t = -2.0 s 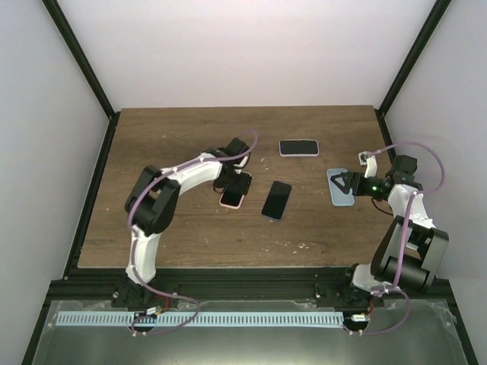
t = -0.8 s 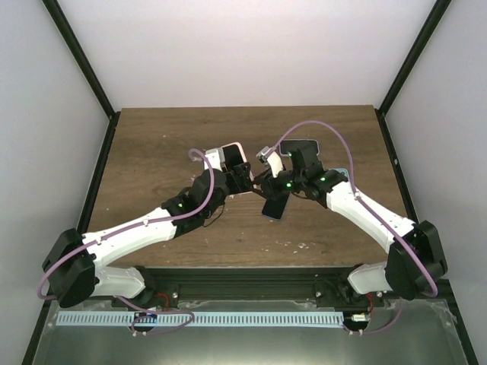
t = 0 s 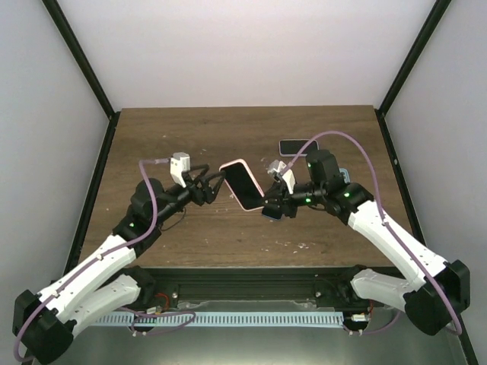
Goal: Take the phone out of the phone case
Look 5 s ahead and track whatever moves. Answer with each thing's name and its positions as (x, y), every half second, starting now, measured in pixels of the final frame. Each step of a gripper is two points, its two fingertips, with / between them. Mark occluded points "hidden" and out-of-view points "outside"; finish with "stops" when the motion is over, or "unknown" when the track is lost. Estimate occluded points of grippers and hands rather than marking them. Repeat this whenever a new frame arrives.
pink phone case: (243, 185) (241, 199) (241, 204) (242, 208) (244, 212) (244, 213) (246, 209) (250, 210) (251, 209) stops
black smartphone: (243, 185) (241, 199) (241, 204) (242, 208) (244, 212) (244, 213) (246, 209) (250, 210) (251, 209) stops
robot's left gripper: (210, 166)/(226, 174) (235, 186)/(237, 195) (238, 189)/(238, 194) (239, 195)/(239, 197) (244, 204)/(243, 206) (243, 201)/(243, 203) (245, 198)/(245, 200) (251, 198)/(251, 200) (254, 195)/(253, 196) stops
robot's right gripper: (259, 201)/(259, 199) (259, 216)/(259, 214) (258, 215)/(258, 213) (258, 221)/(257, 211) (265, 234)/(261, 223) (265, 238)/(261, 224) (262, 234)/(260, 226) (264, 235)/(263, 230) (265, 233)/(263, 227) stops

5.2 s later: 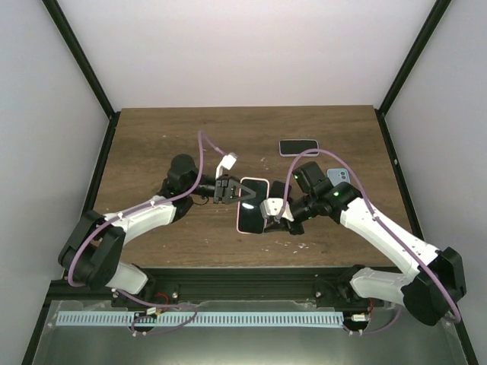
pink phone case: (253, 205) (254, 199) (256, 193) (257, 190) (256, 195) (251, 194) (255, 190) (259, 194) (260, 196) (259, 195) (256, 195)
black smartphone: (253, 205) (254, 199) (256, 193) (257, 190) (256, 195) (251, 194) (254, 190) (258, 194) stops
robot's left gripper: (256, 194)/(256, 194) (253, 181)/(253, 182) (256, 181)/(256, 182) (259, 180)/(260, 181) (259, 182)/(259, 184) (237, 184)/(247, 186) (210, 199)/(226, 199) (233, 210)/(248, 213) (247, 211)/(260, 216) (257, 204)/(266, 209) (258, 205)/(265, 210)
robot's right gripper: (263, 230)/(261, 224) (261, 209)/(262, 202) (259, 203)/(260, 197) (261, 200)/(260, 199) (261, 205)/(261, 204) (257, 199)/(257, 198) (261, 195)/(262, 195) (265, 200)/(267, 200) (263, 202)/(265, 203) stops

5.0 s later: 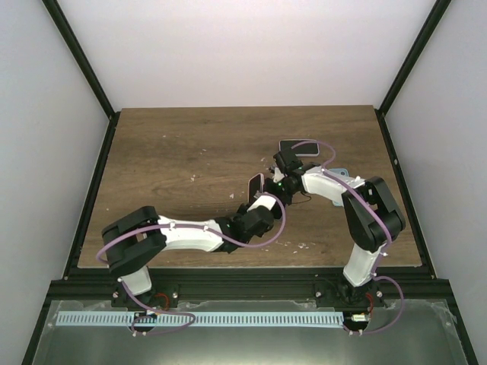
pink phone case: (256, 195) (255, 194) (255, 194) (255, 193) (255, 193) (253, 194) (252, 192) (250, 183) (249, 173) (274, 165) (298, 159)
black smartphone: (256, 195) (255, 194) (254, 194) (254, 193) (252, 193) (250, 194) (249, 192) (248, 184) (245, 175) (244, 181) (242, 189)
robot's left gripper: (258, 206)/(265, 210) (257, 204)/(263, 207) (252, 201)/(260, 206) (254, 202)/(255, 202) (253, 201)/(254, 202) (250, 201)/(251, 202) (249, 200)/(250, 201) (246, 196)/(248, 196) (241, 187)/(243, 187) (242, 199)/(243, 200) (242, 205)/(243, 206)
robot's right gripper: (260, 201)/(262, 202) (260, 201)/(262, 202) (260, 200)/(261, 200) (259, 198)/(260, 199) (257, 198)/(259, 199) (255, 199)/(256, 200) (253, 198)/(254, 198) (251, 191)/(252, 191) (255, 182)/(256, 181) (298, 167)/(299, 167) (322, 164)/(323, 164)

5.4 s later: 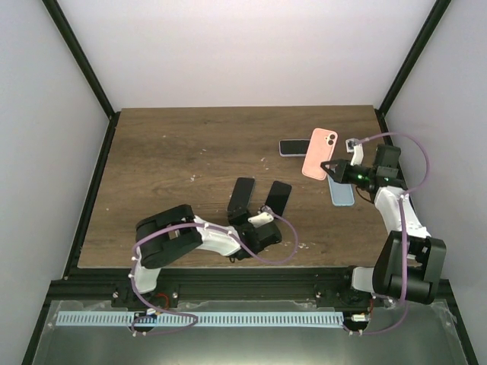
pink phone case: (320, 154) (320, 166) (318, 181) (318, 185) (319, 186) (320, 186) (320, 187) (321, 189) stops
phone in lavender case: (299, 148) (299, 148) (299, 148) (299, 148) (299, 148) (299, 148) (298, 148) (292, 151) (287, 155) stops
robot's left gripper: (238, 203)/(245, 212) (241, 207)/(255, 221) (236, 215)/(253, 228) (236, 216)/(253, 229) (235, 216)/(253, 229) (233, 215)/(252, 227) (228, 220)/(247, 231) (227, 221)/(246, 232) stops
robot's right gripper: (322, 164)/(323, 164) (326, 172)/(328, 172) (322, 192)/(323, 192) (326, 192)/(330, 193) (329, 178)/(339, 179) (313, 139)/(333, 135) (303, 144)/(321, 145) (285, 170)/(301, 171) (287, 157)/(305, 148) (284, 152)/(299, 138) (280, 160)/(293, 148)

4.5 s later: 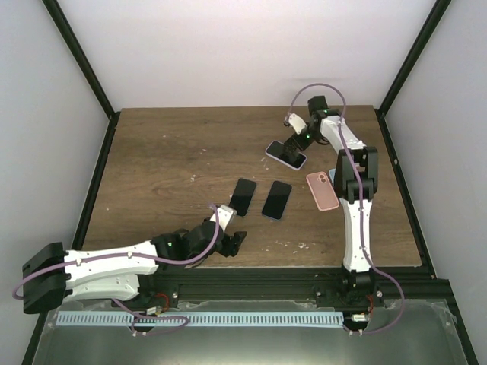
phone in lavender case: (286, 155) (286, 155) (280, 159) (278, 166) (275, 172) (272, 181) (272, 178) (272, 176) (271, 175) (268, 177) (249, 195)
robot's left gripper: (228, 223)/(247, 234) (227, 225)/(245, 236) (229, 225)/(248, 236) (226, 223)/(246, 232) (236, 182)/(255, 181) (248, 173)/(262, 170) (261, 173)/(269, 171) (265, 170)/(270, 169) (266, 166)/(270, 165) (264, 167)/(266, 167) (244, 188)/(246, 189)
robot's right gripper: (284, 152)/(298, 139) (280, 161)/(293, 149) (274, 170)/(287, 155) (272, 169)/(284, 157) (268, 174)/(280, 164) (266, 186)/(277, 176) (266, 184)/(277, 175) (266, 182)/(277, 172) (267, 180)/(278, 170) (265, 182)/(277, 171) (268, 198)/(276, 181)

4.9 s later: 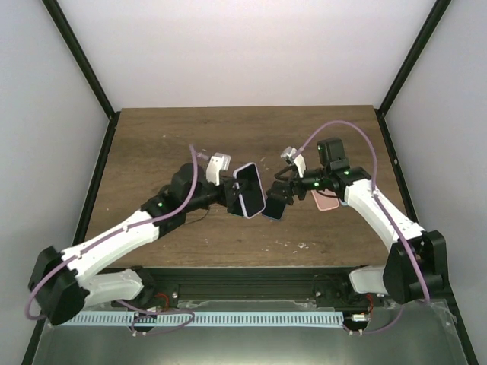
phone in lavender case: (250, 190) (247, 216) (251, 218) (257, 218) (259, 216) (262, 212) (262, 207) (260, 199) (258, 194) (259, 192) (263, 192)
robot's left gripper: (246, 181)/(247, 182) (242, 208)/(243, 210) (248, 209)/(248, 211) (253, 208)/(253, 210) (256, 204)/(256, 205) (260, 199)/(260, 200) (261, 194)/(261, 194) (259, 185)/(259, 186) (257, 182)/(257, 183) (256, 181)/(256, 182) (260, 180)/(260, 180)
robot's right gripper: (267, 193)/(275, 177) (274, 226)/(271, 210) (270, 248)/(264, 233) (272, 246)/(268, 234) (274, 243)/(271, 234) (275, 239)/(273, 231) (272, 230)/(271, 224) (270, 221)/(270, 214) (268, 210)/(268, 201) (265, 203)/(263, 192) (266, 203)/(266, 202)

